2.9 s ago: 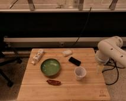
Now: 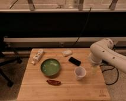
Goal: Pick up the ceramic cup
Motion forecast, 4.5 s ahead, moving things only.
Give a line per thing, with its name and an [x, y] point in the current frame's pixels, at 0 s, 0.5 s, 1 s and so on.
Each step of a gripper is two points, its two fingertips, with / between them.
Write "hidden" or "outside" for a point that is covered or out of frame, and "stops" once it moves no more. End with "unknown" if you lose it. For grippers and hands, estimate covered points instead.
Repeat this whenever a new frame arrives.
translucent white cup: [80, 73] [80, 73] [80, 73] [80, 73] [80, 73] [82, 75] [82, 74] [82, 73] [82, 72] [82, 71]
robot's right gripper: [91, 73]/[86, 60] [90, 76]/[84, 62] [90, 85]/[83, 70] [87, 87]/[80, 72] [85, 86]/[78, 74] [82, 82]/[80, 77] [82, 78]/[81, 78] [82, 77]/[82, 76] [82, 76]/[82, 75] [82, 75]/[81, 74]

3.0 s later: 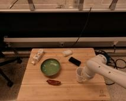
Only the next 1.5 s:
translucent white cup: [82, 74] [82, 73] [82, 72] [82, 71]
robot's right gripper: [82, 78]/[81, 78] [82, 77]/[82, 76] [82, 76]/[82, 75] [82, 75]/[81, 74]

